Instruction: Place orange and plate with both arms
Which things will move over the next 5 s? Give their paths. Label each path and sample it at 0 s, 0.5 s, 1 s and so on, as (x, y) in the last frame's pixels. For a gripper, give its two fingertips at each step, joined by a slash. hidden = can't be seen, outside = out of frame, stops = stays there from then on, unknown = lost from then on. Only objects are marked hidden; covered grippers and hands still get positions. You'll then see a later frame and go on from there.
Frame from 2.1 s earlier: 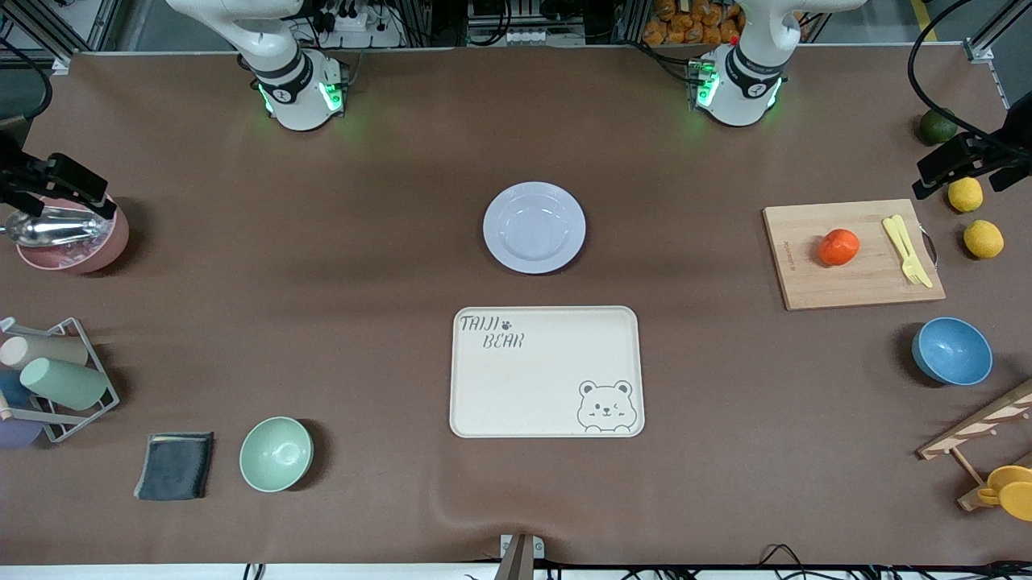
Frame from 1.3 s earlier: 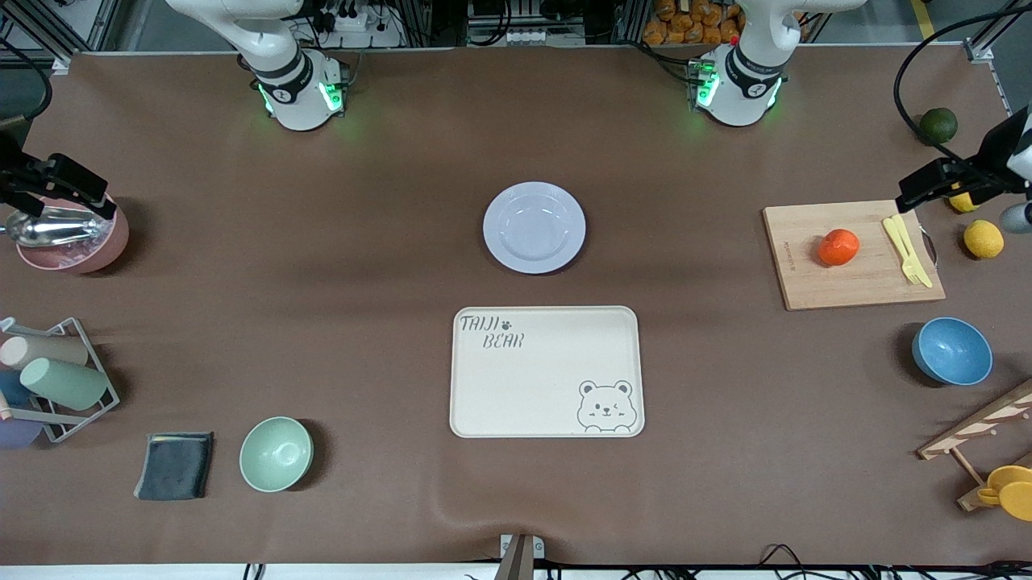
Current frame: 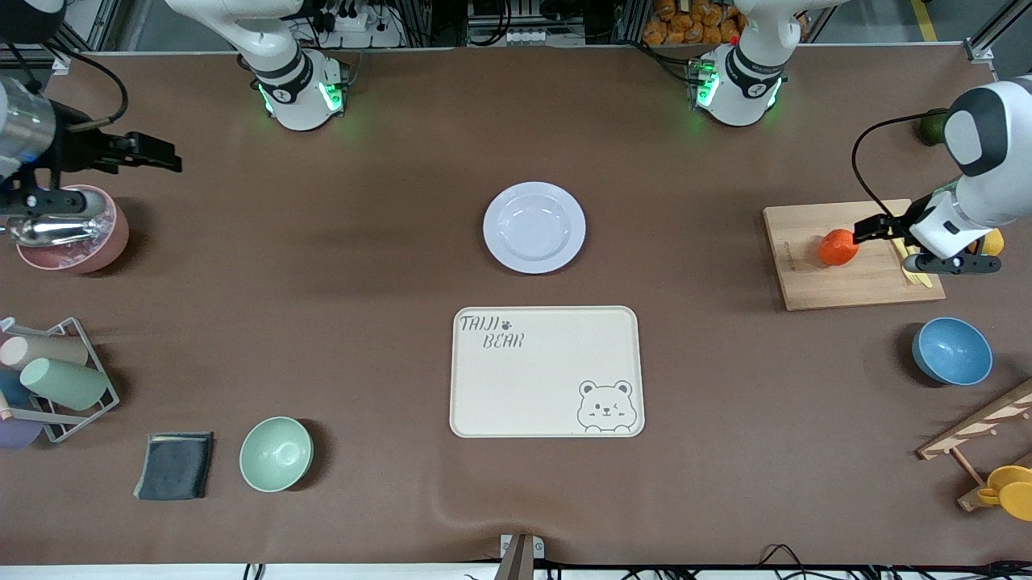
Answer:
orange: (838, 246) (838, 246) (838, 246) (838, 248) (842, 261) (790, 286) (702, 285) (653, 275) hidden hidden (516, 231)
robot's left gripper: (858, 240)/(905, 241) (851, 241)/(896, 246) (835, 242)/(878, 247) (829, 243)/(870, 247) (831, 251)/(859, 253) (786, 282)/(819, 284) (691, 281)/(723, 281) (601, 252)/(632, 247) (535, 228)/(564, 222) (507, 228)/(534, 221) (515, 257)/(557, 245)
robot's right gripper: (124, 166)/(181, 164) (212, 161)/(253, 159) (258, 182)/(285, 184) (284, 198)/(307, 201) (321, 212)/(343, 214) (344, 220)/(366, 222) (357, 225)/(379, 226) (367, 228)/(390, 229) (380, 230)/(403, 232) (394, 232)/(417, 234) (413, 230)/(436, 232)

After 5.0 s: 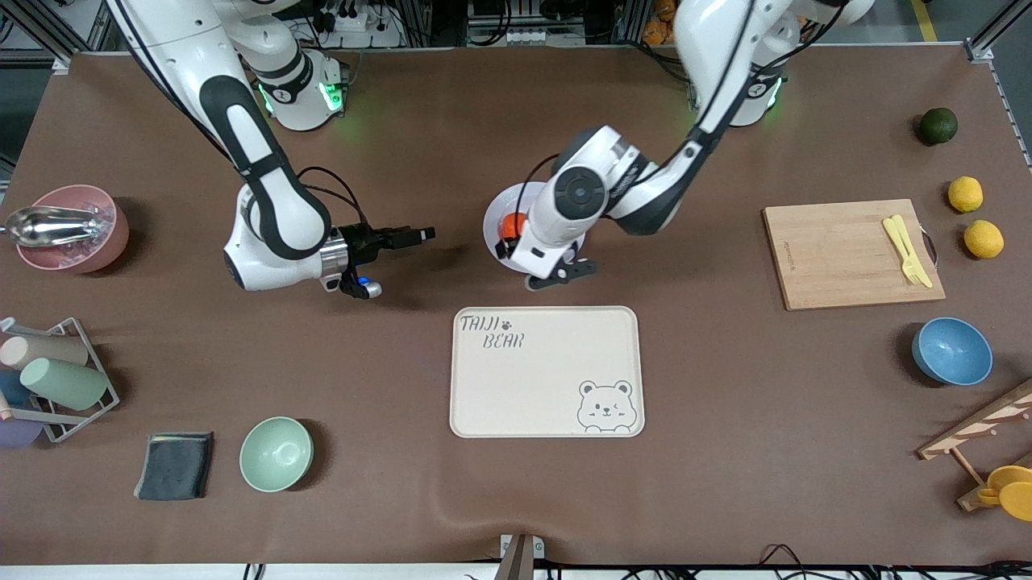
orange: (516, 230) (516, 232) (516, 232) (518, 232) (525, 232) (533, 232) (538, 233) (544, 233) (562, 226) (554, 238) (547, 250)
pale lavender plate: (534, 227) (534, 227) (534, 227) (536, 227) (542, 227) (548, 227) (552, 228) (552, 231) (550, 233) (553, 238) (555, 242)
robot's left gripper: (510, 254)/(551, 242) (630, 284)/(676, 268) (724, 281)/(777, 261) (792, 258)/(854, 242) (862, 213)/(929, 202) (874, 191)/(943, 183) (872, 185)/(940, 177) (878, 185)/(947, 176) stops
robot's right gripper: (412, 230)/(434, 231) (442, 229)/(465, 231) (463, 229)/(484, 230) (473, 226)/(493, 227) (492, 222)/(512, 224) (509, 221)/(528, 224) (513, 224)/(533, 227) (507, 228)/(525, 231) (497, 228)/(518, 231) (515, 227)/(527, 229) (521, 238)/(523, 238)

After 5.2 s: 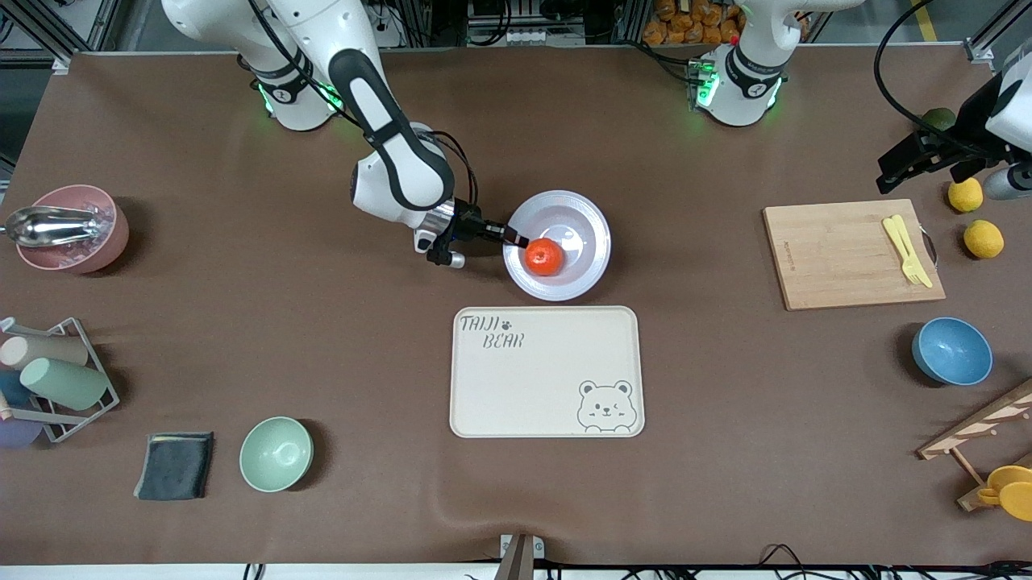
orange: (543, 256) (545, 289) (512, 351) (524, 357) (543, 352) stops
pale lavender plate: (556, 245) (561, 278) (528, 340) (538, 344) (550, 338) stops
robot's right gripper: (526, 243)/(528, 243) (537, 269)/(539, 270) (493, 336)/(495, 337) (500, 352)/(503, 352) (509, 347)/(516, 346) (438, 395)/(467, 386) (340, 419)/(379, 397) (206, 386)/(253, 357) (44, 274)/(110, 260) (32, 211)/(97, 214) (18, 209)/(84, 210)

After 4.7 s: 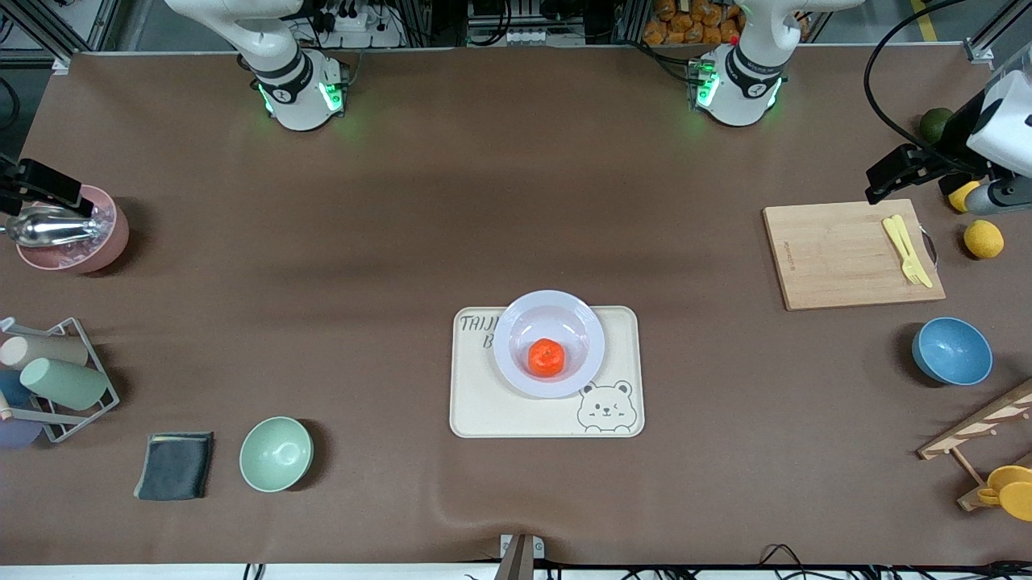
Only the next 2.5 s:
robot's left gripper: (873, 199)/(939, 189) (872, 199)/(939, 189) (874, 198)/(941, 188) (878, 191)/(946, 181) (880, 193)/(948, 183) (889, 187)/(960, 177)
robot's right gripper: (23, 210)/(89, 211) (21, 208)/(88, 207) (1, 189)/(73, 184) (18, 185)/(90, 179) (23, 180)/(95, 174) (0, 177)/(72, 173)

